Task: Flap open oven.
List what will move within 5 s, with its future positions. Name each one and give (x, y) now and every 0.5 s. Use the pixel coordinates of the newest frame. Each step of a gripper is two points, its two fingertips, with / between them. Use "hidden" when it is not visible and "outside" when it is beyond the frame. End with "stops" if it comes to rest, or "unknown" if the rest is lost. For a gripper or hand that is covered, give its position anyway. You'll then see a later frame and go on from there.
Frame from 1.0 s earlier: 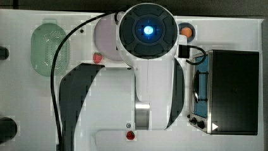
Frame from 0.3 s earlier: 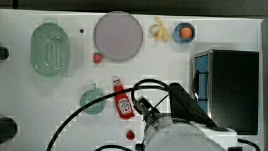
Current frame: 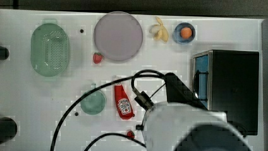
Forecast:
blue oven door with black handle: (201, 86) (201, 86) (201, 86) (201, 86) (201, 86) (199, 86) (197, 86) (189, 85) (181, 85) (178, 85) (178, 85)
gripper: (160, 119)/(150, 107) (176, 114)/(168, 106) (203, 98)/(195, 95) (212, 89)/(204, 88) (209, 89)/(202, 88) (207, 89)/(201, 88) (205, 86)/(198, 87) (192, 84)/(186, 84) (168, 85)/(163, 86) (161, 89)/(158, 90) (161, 85)/(158, 86)

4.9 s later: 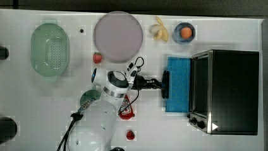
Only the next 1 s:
gripper: (161, 86)/(158, 87) (154, 78)/(149, 77) (143, 68)/(137, 65)

